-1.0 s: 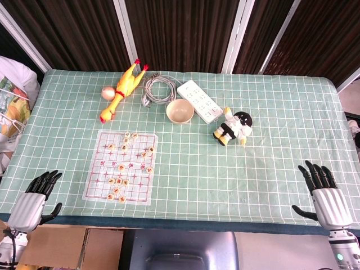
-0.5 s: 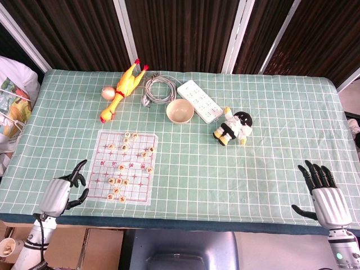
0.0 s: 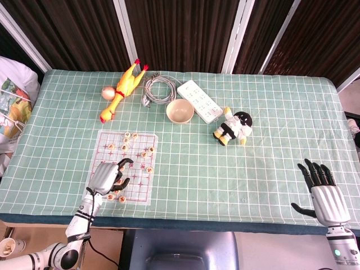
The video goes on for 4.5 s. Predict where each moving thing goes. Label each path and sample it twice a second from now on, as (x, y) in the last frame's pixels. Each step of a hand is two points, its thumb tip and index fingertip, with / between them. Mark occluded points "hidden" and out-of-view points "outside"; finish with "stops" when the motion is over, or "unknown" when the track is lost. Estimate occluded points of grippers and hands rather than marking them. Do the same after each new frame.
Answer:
left robot hand: (128, 179)/(133, 162) (143, 175)/(147, 160) (145, 178)/(148, 165) (146, 175)/(149, 165) (148, 175)/(149, 166) (148, 172)/(149, 164) (148, 167)/(149, 160) (150, 167)/(151, 159) (144, 168)/(147, 153) (134, 170)/(138, 150)

